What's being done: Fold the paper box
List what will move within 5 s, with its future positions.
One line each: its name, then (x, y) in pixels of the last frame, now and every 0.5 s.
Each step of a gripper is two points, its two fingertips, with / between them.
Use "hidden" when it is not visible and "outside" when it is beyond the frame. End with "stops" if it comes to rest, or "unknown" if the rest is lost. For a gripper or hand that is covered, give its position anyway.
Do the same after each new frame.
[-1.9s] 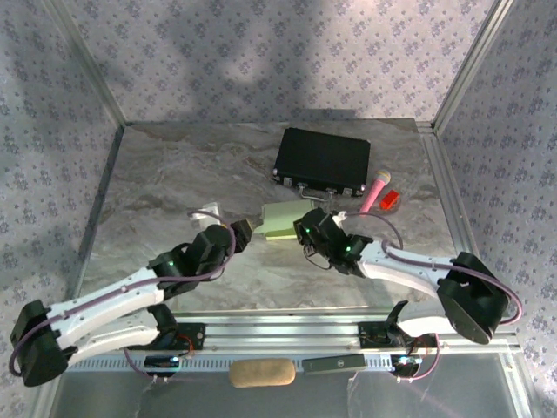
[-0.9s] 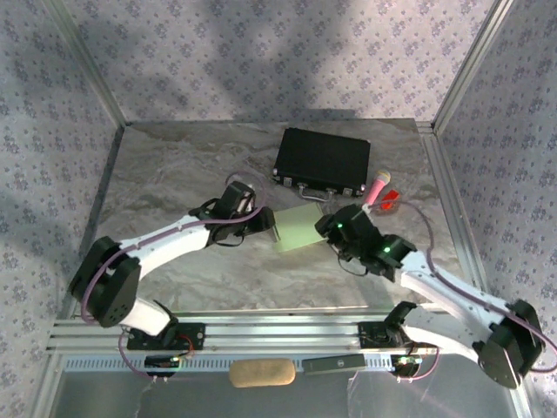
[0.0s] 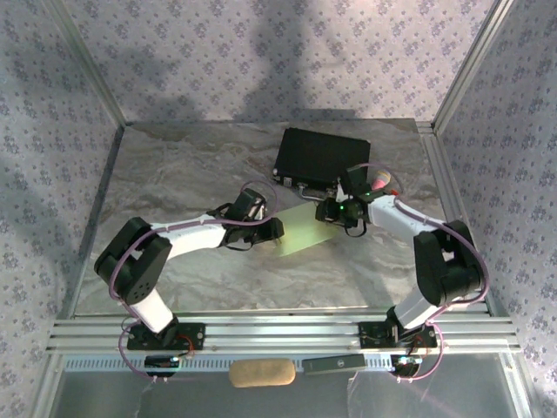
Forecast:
light green paper box: (303, 228) (301, 231) (301, 231) (297, 230) (292, 229) (290, 227) (290, 223) (291, 223) (303, 227) (313, 231) (315, 233)
robot's left gripper: (270, 235)/(281, 232) (274, 233)/(279, 232) (274, 233)/(278, 232) (273, 233)/(276, 232) (265, 232)/(267, 231) (263, 232)/(266, 231) (252, 235)/(262, 230) (245, 224)/(259, 214) (271, 231)/(285, 247) (283, 223)/(288, 243) (269, 201)/(282, 226)
robot's right gripper: (319, 216)/(331, 220) (319, 219)/(325, 221) (319, 220)/(324, 222) (316, 222)/(327, 225) (311, 220)/(325, 225) (304, 223)/(315, 231) (295, 219)/(302, 228) (299, 217)/(303, 230) (311, 220)/(314, 233) (321, 225)/(325, 237) (325, 226)/(329, 237)

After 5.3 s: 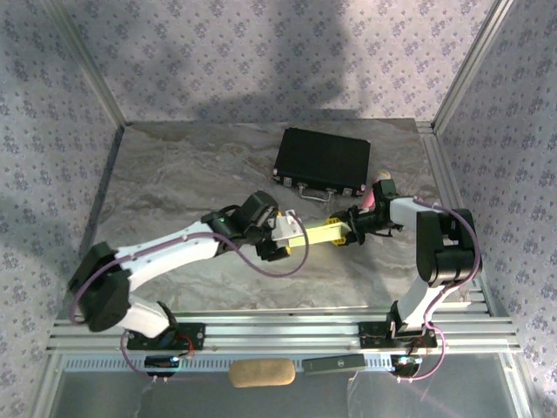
light green paper box: (314, 233) (316, 234) (316, 234) (311, 231) (304, 236) (297, 241) (296, 240) (296, 239) stops
robot's left gripper: (281, 222)/(288, 248) (297, 224)/(300, 248) (297, 230)/(298, 246) (291, 229)/(292, 244) (277, 237)/(279, 252) (271, 236)/(274, 253) (273, 230)/(278, 248) (275, 230)/(281, 246) (278, 231)/(283, 246) (281, 233)/(287, 252) (283, 230)/(290, 251)
robot's right gripper: (325, 226)/(329, 238) (325, 226)/(329, 238) (325, 225)/(330, 242) (328, 209)/(337, 231) (338, 212)/(347, 229) (325, 236)/(340, 244) (322, 235)/(336, 242) (321, 234)/(331, 238) stops

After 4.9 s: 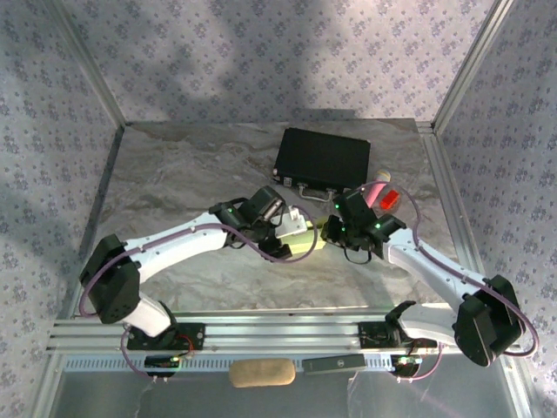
light green paper box: (300, 238) (299, 237) (296, 236) (292, 237) (288, 239) (285, 239) (285, 239) (282, 239) (279, 238) stops
robot's left gripper: (281, 229)/(289, 251) (284, 232)/(290, 251) (281, 234)/(285, 249) (272, 235)/(276, 248) (272, 236)/(275, 250) (272, 236)/(274, 250) (271, 236)/(274, 250) (270, 234)/(274, 249) (269, 233)/(274, 247) (267, 232)/(273, 246) (265, 224)/(275, 242)
robot's right gripper: (325, 234)/(329, 235) (324, 234)/(331, 236) (340, 214)/(360, 219) (325, 219)/(337, 215) (311, 223)/(320, 218) (312, 224)/(316, 222) (314, 225)/(315, 225) (308, 226)/(308, 225) stops

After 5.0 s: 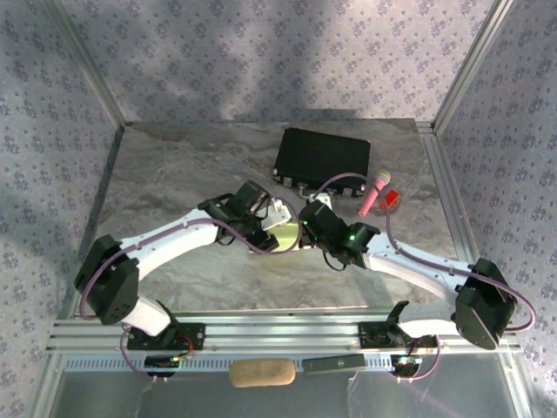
robot's left gripper: (265, 224)/(275, 242) (255, 208)/(271, 223) (231, 220)/(243, 225) (234, 229)/(243, 233) (240, 230)/(244, 232) (244, 228)/(250, 230) (250, 229)/(254, 230) stops

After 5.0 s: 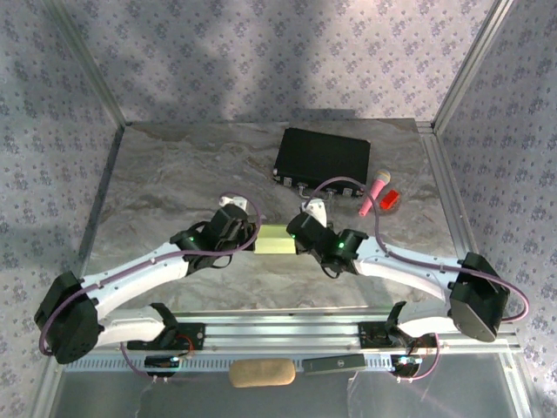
light green paper box: (278, 239) (279, 240) (283, 242) (286, 240) stops
robot's left gripper: (252, 230)/(254, 230) (254, 233)/(254, 233) (255, 236)/(256, 236) (256, 236)/(256, 236) (258, 236)/(258, 236) (258, 235)/(258, 235) (258, 235)/(258, 235) (259, 236)/(259, 236) (260, 236)/(260, 236) (260, 236)/(260, 236) (248, 230)/(266, 230)
robot's right gripper: (307, 231)/(307, 231) (307, 234)/(308, 234) (298, 240)/(311, 240) (307, 233)/(324, 250) (304, 226)/(310, 247) (310, 223)/(314, 241) (307, 229)/(312, 251) (311, 234)/(315, 252) (303, 226)/(310, 250) (308, 224)/(311, 240) (310, 225)/(312, 239)

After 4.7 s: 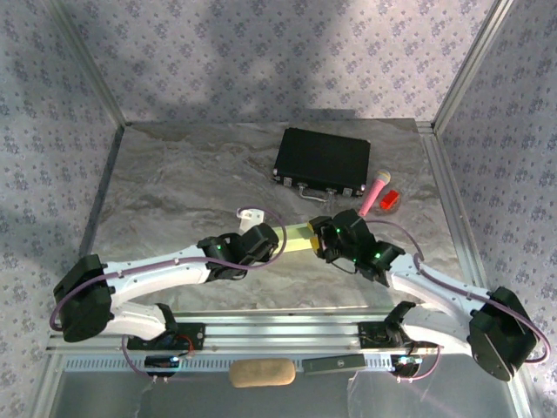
light green paper box: (289, 238) (288, 237) (287, 237) (287, 237) (288, 236) (292, 238) (301, 245) (304, 248) stops
robot's left gripper: (257, 237)/(263, 238) (244, 225)/(261, 222) (252, 236)/(264, 233) (251, 236)/(261, 232) (253, 237)/(262, 234) (260, 233)/(263, 232) (272, 241)/(274, 241) (283, 273)/(284, 273) (235, 220)/(261, 213) (167, 217)/(197, 203) (154, 216)/(186, 210)
robot's right gripper: (309, 225)/(312, 239) (309, 225)/(311, 238) (309, 227)/(311, 238) (310, 229)/(311, 238) (310, 231)/(311, 238) (311, 232)/(312, 237) (322, 234)/(323, 239) (342, 274)/(345, 280) (348, 216)/(375, 234) (390, 212)/(424, 226) (398, 227)/(429, 240)

